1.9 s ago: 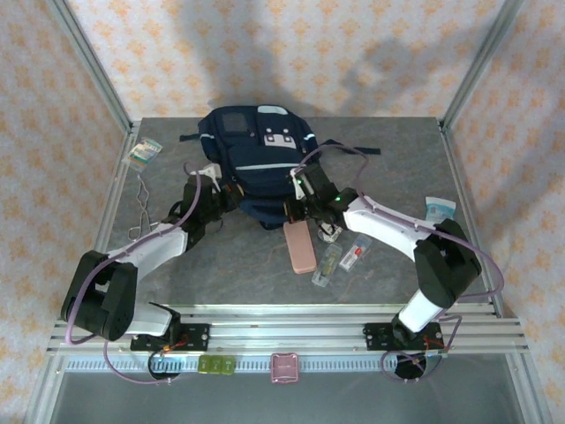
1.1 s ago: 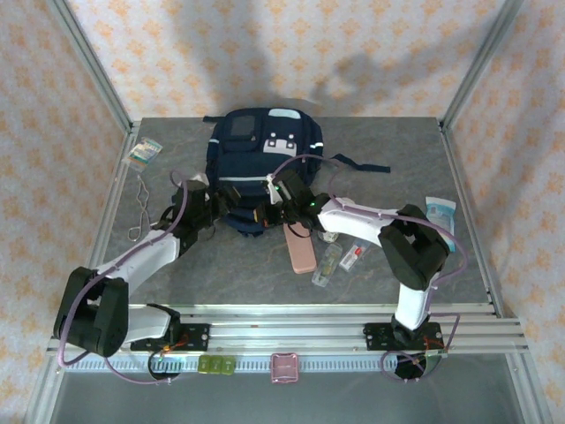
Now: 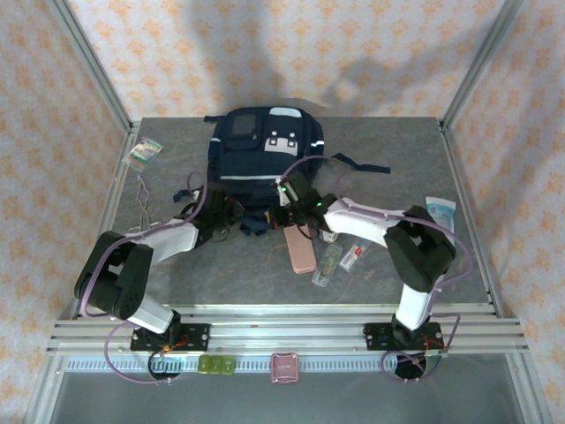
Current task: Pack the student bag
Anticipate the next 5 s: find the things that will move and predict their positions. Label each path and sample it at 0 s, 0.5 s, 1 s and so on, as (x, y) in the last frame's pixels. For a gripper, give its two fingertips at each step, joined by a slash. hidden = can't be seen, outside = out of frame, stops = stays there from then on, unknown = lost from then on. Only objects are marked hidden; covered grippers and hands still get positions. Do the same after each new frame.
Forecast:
navy blue backpack: (262, 165) (263, 165) (261, 165) (260, 166) (260, 166) (278, 166) (284, 169) (282, 173) (280, 176) (282, 175) (277, 173)
robot's left gripper: (239, 208)/(239, 208) (236, 204)/(236, 204) (228, 205)/(228, 205) (228, 205)/(228, 205) (228, 206)/(228, 206) (219, 191)/(219, 191) (221, 168)/(221, 168) (220, 156)/(220, 156) (211, 159)/(222, 153) (245, 204)/(257, 200) (249, 214)/(258, 211)
robot's right gripper: (271, 217)/(271, 217) (305, 200)/(305, 200) (329, 170)/(329, 170) (317, 164)/(326, 170) (310, 164)/(311, 164) (323, 167)/(323, 167) (324, 186)/(324, 186) (308, 199)/(309, 201) (299, 206)/(307, 207) (284, 186)/(293, 189) (275, 182)/(283, 185)

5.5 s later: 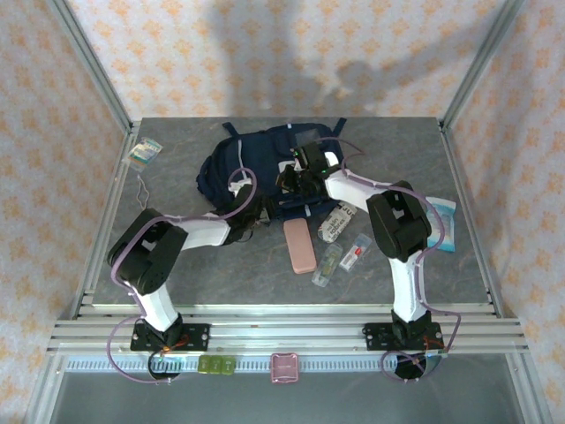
navy blue backpack: (272, 172) (273, 172) (275, 172) (276, 172) (277, 171) (278, 167) (281, 163) (285, 158) stops
robot's left gripper: (252, 209)/(267, 204) (259, 200)/(260, 200) (253, 191)/(254, 191) (256, 191)/(263, 189) (265, 207)/(269, 206) (252, 188)/(256, 187) (261, 188)/(274, 185) (259, 186)/(261, 186) (245, 180)/(253, 178) (247, 173)/(262, 172) (246, 183)/(261, 179)
robot's right gripper: (279, 185)/(280, 185) (280, 184)/(281, 184) (282, 185)/(283, 186) (281, 186)/(283, 187) (313, 184)/(318, 186) (314, 201)/(315, 201) (308, 202)/(308, 202) stops

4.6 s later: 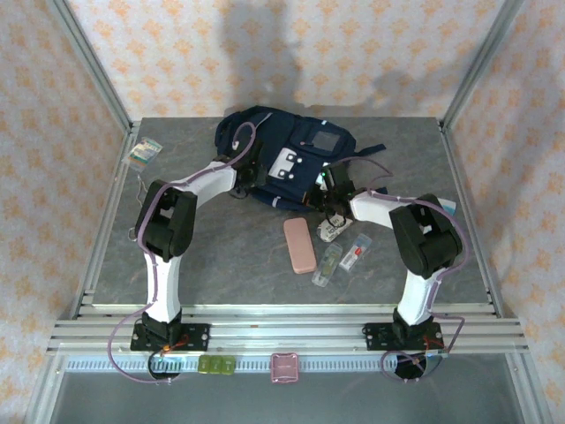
navy blue backpack: (285, 157) (285, 157) (285, 157) (285, 157) (285, 157) (285, 157) (284, 160) (283, 163) (281, 164) (270, 162) (268, 163)
robot's left gripper: (246, 178)/(260, 177) (248, 182)/(260, 178) (252, 181)/(253, 181) (253, 182)/(253, 182) (248, 183)/(256, 182) (252, 184)/(252, 184) (254, 182)/(254, 182) (266, 195)/(266, 195) (239, 189)/(239, 189) (257, 205)/(257, 205) (270, 199)/(270, 199)
robot's right gripper: (307, 200)/(307, 200) (307, 200)/(308, 200) (307, 200)/(308, 200) (308, 200)/(308, 200) (307, 200)/(308, 201) (307, 200)/(308, 200) (296, 199)/(304, 202) (289, 203)/(296, 208) (307, 196)/(312, 202) (309, 172)/(317, 180) (298, 182)/(308, 196)

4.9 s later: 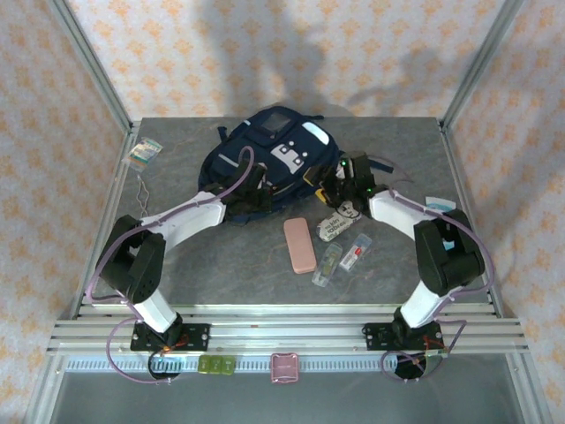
robot's left gripper: (266, 199)/(266, 199) (273, 200)/(274, 200) (262, 200)/(263, 200) (213, 194)/(213, 194) (250, 190)/(261, 190) (252, 205)/(260, 205) (249, 191)/(267, 191) (255, 185)/(270, 184) (263, 182)/(269, 181) (268, 179)/(270, 179) (266, 175)/(266, 175)
robot's right gripper: (306, 178)/(316, 192) (278, 186)/(285, 198) (280, 191)/(280, 191) (295, 190)/(295, 190) (290, 183)/(290, 183) (284, 172)/(284, 172) (282, 166)/(282, 166) (279, 164)/(279, 164) stops

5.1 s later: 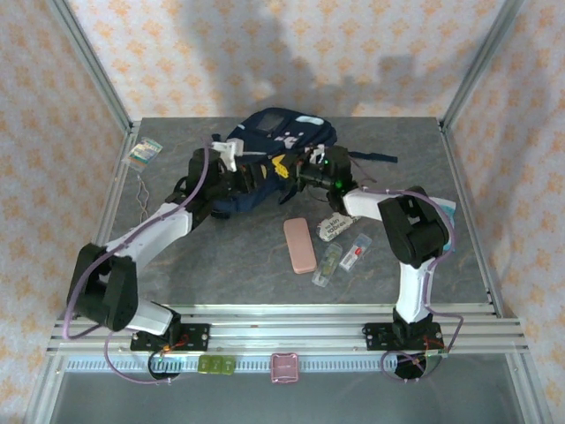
navy blue backpack: (266, 158) (261, 160) (260, 160) (260, 160) (259, 160) (258, 162) (259, 162) (260, 162) (260, 163) (254, 164) (252, 165)
robot's left gripper: (261, 170)/(264, 169) (253, 177)/(263, 176) (253, 190)/(267, 188) (252, 186)/(264, 184) (255, 185)/(255, 185) (247, 185)/(247, 185) (248, 191)/(248, 191) (228, 199)/(228, 199) (227, 195)/(227, 195) (267, 197)/(268, 197) (270, 194)/(270, 194)
robot's right gripper: (274, 163)/(274, 163) (270, 170)/(270, 170) (268, 171)/(268, 171) (266, 172)/(266, 172) (265, 172)/(265, 172) (262, 174)/(262, 174) (263, 179)/(263, 179) (265, 179)/(265, 179) (278, 174)/(278, 174) (293, 154)/(300, 160) (282, 179)/(289, 187)

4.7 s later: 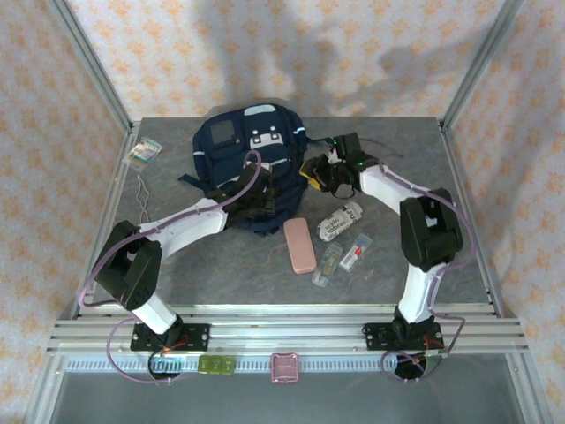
robot's left gripper: (269, 196)/(269, 196) (270, 194)/(270, 194) (264, 201)/(278, 202) (272, 203)/(272, 203) (263, 192)/(264, 192) (252, 201)/(262, 202) (261, 202)/(269, 202) (269, 200)/(269, 200) (261, 191)/(261, 191) (260, 197)/(260, 197) (262, 197)/(262, 197)
robot's right gripper: (302, 173)/(310, 180) (277, 183)/(283, 191) (279, 183)/(285, 190) (280, 187)/(286, 194) (279, 186)/(285, 193) (280, 188)/(284, 193) (279, 189)/(283, 194) (279, 190)/(283, 194) (281, 184)/(288, 190) (276, 188)/(282, 196) (274, 189)/(278, 195)

